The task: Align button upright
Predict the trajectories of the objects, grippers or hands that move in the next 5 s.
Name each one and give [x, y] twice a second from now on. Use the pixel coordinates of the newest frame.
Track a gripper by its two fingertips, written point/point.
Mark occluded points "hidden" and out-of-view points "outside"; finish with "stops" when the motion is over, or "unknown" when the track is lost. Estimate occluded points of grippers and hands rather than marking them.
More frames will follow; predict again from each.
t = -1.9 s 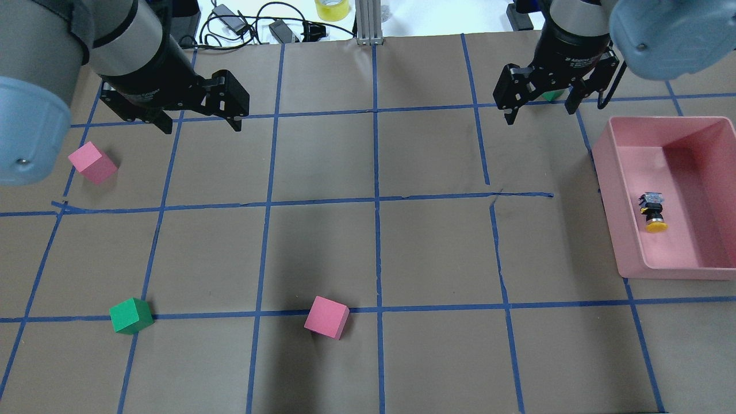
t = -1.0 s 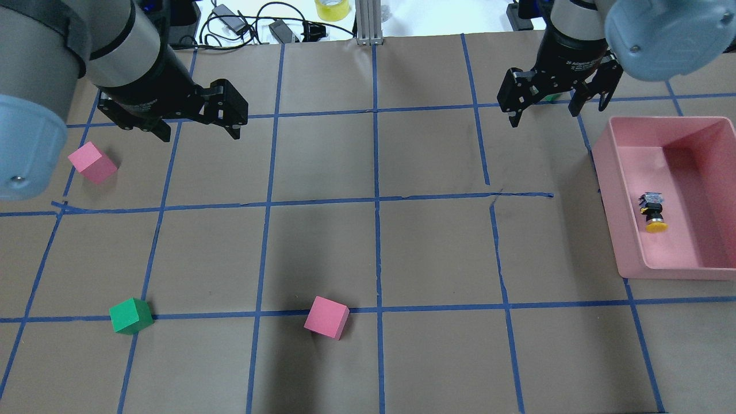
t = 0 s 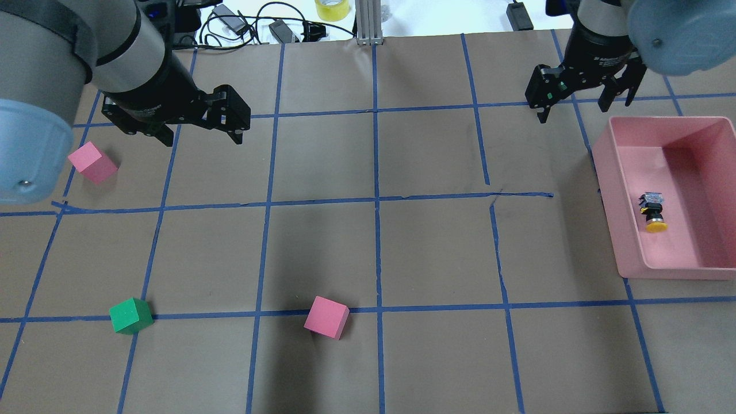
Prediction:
robot's right gripper: [546, 119]/[602, 109] [616, 123]/[670, 114] [649, 140]/[700, 136] [653, 166]/[701, 166] [643, 180]/[688, 181] [637, 188]/[681, 190] [651, 188]/[666, 189] [668, 164]/[668, 164] [662, 162]/[669, 162] [648, 186]/[688, 185] [661, 212]/[707, 210]

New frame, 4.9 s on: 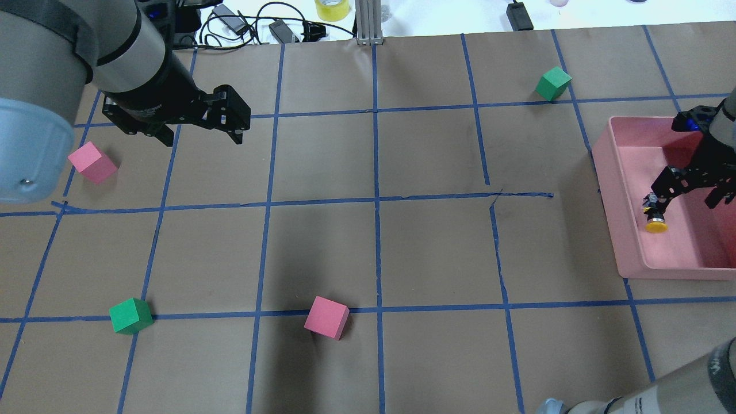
black push button with yellow cap: [655, 213] [658, 213] [664, 213] [669, 214] stops
robot's right gripper: [660, 208]/[707, 206] [657, 225]/[702, 224] [655, 225]/[689, 225] [666, 220]/[684, 220] [680, 195]/[694, 195] [687, 167]/[691, 167] [667, 163]/[695, 162] [647, 170]/[690, 168] [642, 178]/[678, 177] [659, 181]/[659, 181] [672, 166]/[672, 166]

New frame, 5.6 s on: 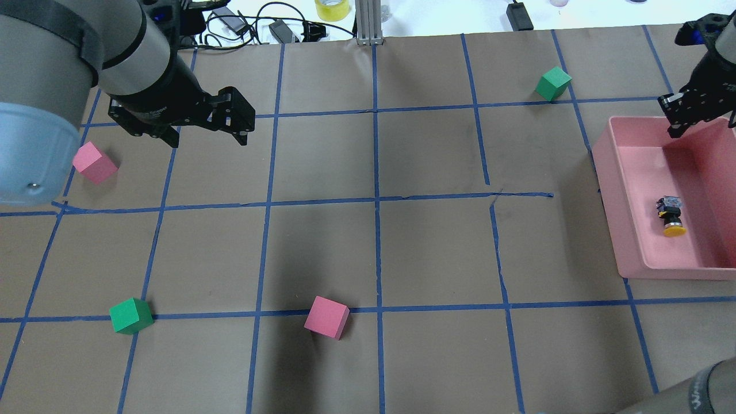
black push button with yellow cap: [670, 215] [670, 215] [670, 215] [670, 215] [670, 215] [670, 215] [670, 215] [670, 215] [667, 215] [681, 202] [692, 184]
robot's right gripper: [674, 135]/[674, 135] [670, 131]/[671, 131] [671, 132]/[711, 128] [676, 152]/[725, 146] [670, 179]/[715, 174] [665, 192]/[709, 191] [647, 200]/[690, 204] [638, 209]/[678, 213] [649, 207]/[668, 210] [662, 195]/[682, 198] [683, 180]/[705, 183]

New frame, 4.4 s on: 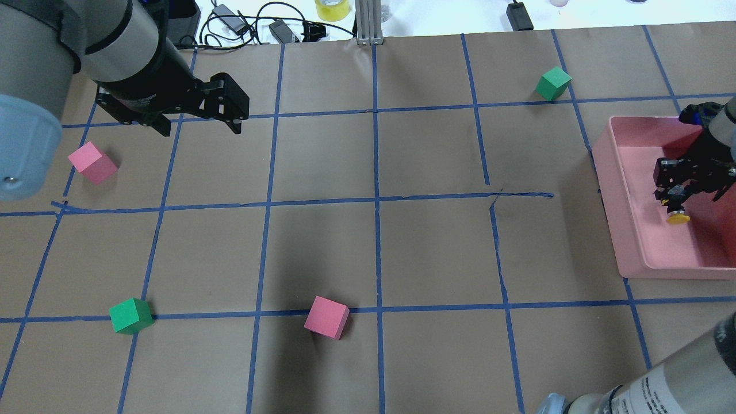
black push button with yellow cap: [676, 204] [692, 191] [688, 162] [603, 137] [510, 128] [430, 136] [396, 141] [375, 145] [366, 152] stops
robot's right gripper: [658, 197]/[678, 200] [676, 186]/[698, 189] [669, 153]/[694, 157] [570, 122]/[592, 124] [483, 117]/[502, 120] [413, 129]/[431, 131] [376, 134]/[393, 136] [362, 140]/[379, 141] [354, 144]/[371, 146] [344, 136]/[382, 139] [376, 133]/[416, 134]

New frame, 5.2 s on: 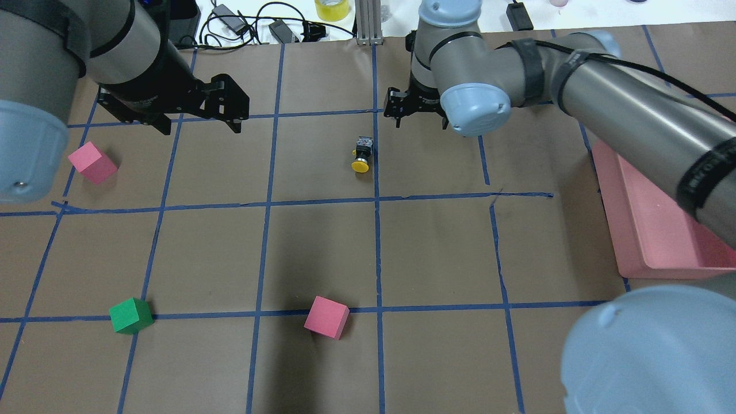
robot's left gripper: [171, 128]/[236, 126] [172, 129]/[237, 126] [171, 128]/[236, 125] [172, 121]/[236, 117] [182, 133]/[244, 126] [194, 150]/[254, 136] [195, 153]/[254, 139] [196, 159]/[255, 145] [223, 150]/[276, 137] [257, 139]/[305, 130] [297, 140]/[338, 133]
robot's right gripper: [399, 124]/[442, 126] [456, 119]/[503, 125] [486, 130]/[541, 137] [498, 119]/[560, 128] [494, 118]/[557, 130] [491, 129]/[554, 139] [513, 134]/[580, 134] [516, 152]/[582, 151] [503, 156]/[568, 158] stops

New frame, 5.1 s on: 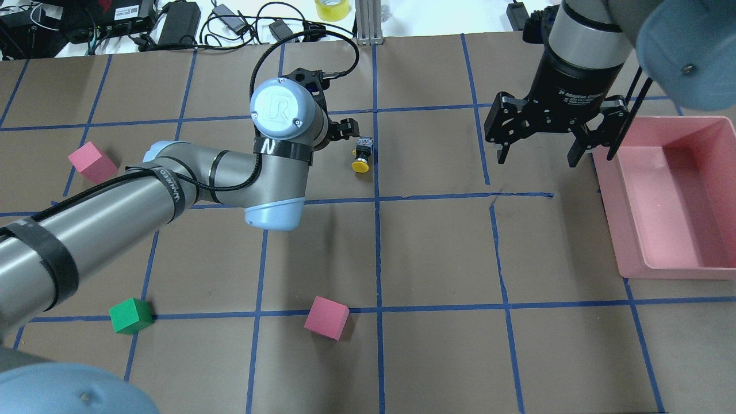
black push button with yellow cap: [362, 155] [362, 155] [362, 155] [362, 155] [362, 150] [363, 141] [374, 161] [377, 165] [380, 168] [380, 174] [377, 180]
robot's left gripper: [302, 138]/[343, 132] [330, 138]/[368, 136] [333, 149]/[370, 150] [341, 158]/[374, 160] [354, 152]/[367, 153] [351, 134]/[366, 134] [366, 161]/[380, 154] [394, 178]/[402, 165] [389, 176]/[393, 163] [375, 175]/[377, 162] [374, 183]/[376, 171]

